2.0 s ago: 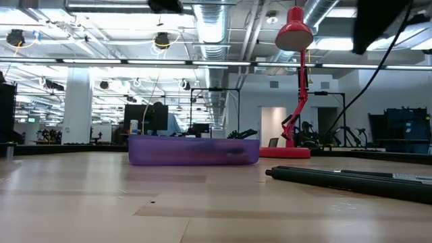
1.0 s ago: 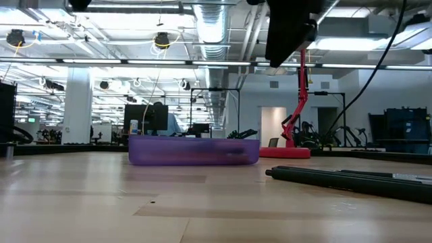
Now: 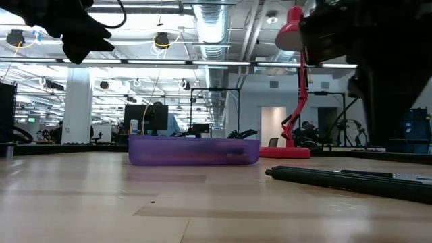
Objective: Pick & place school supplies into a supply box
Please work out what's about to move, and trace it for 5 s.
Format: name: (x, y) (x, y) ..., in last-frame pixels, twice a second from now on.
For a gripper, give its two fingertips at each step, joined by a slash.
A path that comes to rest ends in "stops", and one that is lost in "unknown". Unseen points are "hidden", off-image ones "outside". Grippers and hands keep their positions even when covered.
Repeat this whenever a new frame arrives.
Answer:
black and silver pen: (412, 178) (412, 178) (412, 178) (410, 177) (400, 176) (389, 174) (369, 170) (302, 105) (245, 62) (214, 97) (212, 122)
robot's right gripper: (382, 142)/(377, 147) (407, 158)/(400, 160) outside/(420, 181) (431, 198)/(417, 194) (416, 200)/(409, 196) (380, 191)/(379, 191) (345, 176)/(344, 176) (300, 110)/(300, 111) (242, 52)/(242, 54) (202, 90)/(202, 91) (204, 119)/(205, 120)

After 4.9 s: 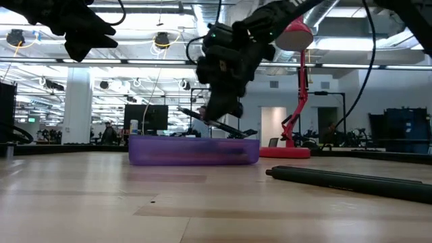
black and silver pen: (213, 122) (211, 122) (206, 148) stops
black pen with logo: (365, 185) (365, 185) (365, 185) (365, 185) (365, 185) (365, 185) (364, 185) (362, 185) (359, 185) (293, 173) (253, 186)
black retractable pen: (354, 177) (354, 177) (354, 177) (354, 177) (354, 177) (354, 177) (355, 177) (356, 177) (358, 177) (363, 177) (364, 177)
robot's left gripper: (117, 44)/(115, 34) (118, 44)/(116, 34) (117, 45)/(115, 35) (117, 45)/(115, 36) (116, 43)/(112, 34) (110, 38)/(102, 27) (119, 38)/(108, 26) (151, 34)/(143, 24) (135, 39)/(127, 28) (121, 38)/(112, 28) (115, 35)/(108, 26)
robot's right gripper: (206, 121)/(206, 122) (204, 119)/(205, 121) (204, 117)/(206, 121) (235, 76)/(237, 84) (289, 91)/(293, 99) (311, 125)/(320, 131) (375, 150)/(383, 149) (368, 162)/(372, 166) (355, 194)/(360, 198) (262, 169)/(263, 170) (222, 136)/(222, 137)

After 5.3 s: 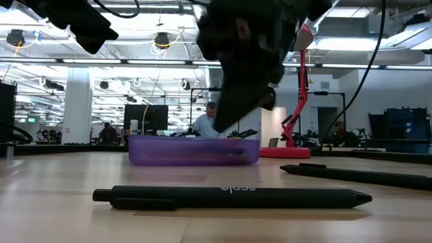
black retractable pen: (363, 177) (363, 177) (363, 177) (165, 189) (7, 198) stops
robot's left gripper: (117, 35)/(111, 26) (118, 36)/(112, 27) (119, 36)/(113, 28) (119, 36)/(113, 28) (116, 41)/(110, 32) (72, 31)/(57, 14) (30, 37)/outside (4, 72)/outside outside outside outside
robot's right gripper: (218, 131)/(219, 132) (309, 148)/(311, 151) (365, 184)/(367, 182) (314, 177)/(314, 177) (288, 162)/(289, 162) (296, 127)/(295, 129) (309, 123)/(306, 124) (335, 129)/(327, 128) (327, 130)/(320, 129) (332, 131)/(326, 129) (332, 131)/(325, 129)

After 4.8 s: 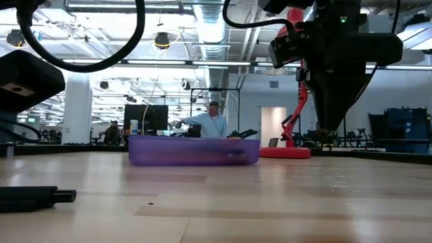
black retractable pen: (7, 198) (3, 205) (10, 188) (72, 168) (108, 142) (141, 82) (177, 104) (177, 153) stops
robot's left gripper: outside outside outside (75, 178)/(74, 179) (97, 153)/(96, 153) (131, 81)/(130, 80) (173, 103)/(173, 102) (185, 105)/(183, 103) (163, 100)/(158, 91) (115, 57)/(106, 47) (88, 28)/(80, 16)
robot's right gripper: (332, 131)/(325, 129) (332, 131)/(326, 129) (340, 131)/(335, 129) (354, 130)/(351, 128) (365, 129)/(361, 127) (364, 128)/(360, 126) (358, 126)/(357, 126) (349, 124)/(350, 125) (301, 95)/(296, 103) outside/(224, 26) outside

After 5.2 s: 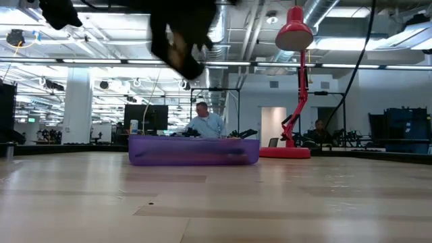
robot's right gripper: outside outside/(74, 65) outside/(54, 70) outside outside outside outside outside outside outside outside

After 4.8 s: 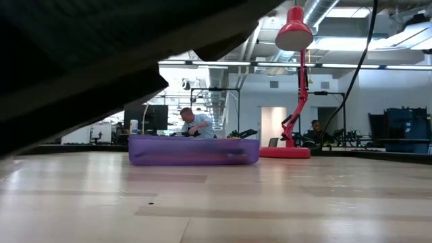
black pen with logo: hidden hidden (55, 216) (80, 196) (108, 184) (158, 178) (91, 180) (13, 227) stops
robot's left gripper: (77, 27)/(71, 14) (77, 28)/(71, 15) (77, 28)/(71, 15) (75, 29)/(69, 17) (78, 25)/(72, 12) (79, 24)/(73, 11) (79, 24)/(73, 11) (79, 24)/(73, 10) (80, 25)/(74, 12) (78, 24)/(71, 10) (74, 20)/(67, 3)
robot's right gripper: outside outside (67, 228)/(87, 220) (132, 217)/(134, 217) (141, 190)/(146, 191) (183, 187)/(184, 187) (123, 118)/(123, 118) (118, 62)/(118, 63) (12, 4)/(53, 52) outside (1, 17)/(40, 51)

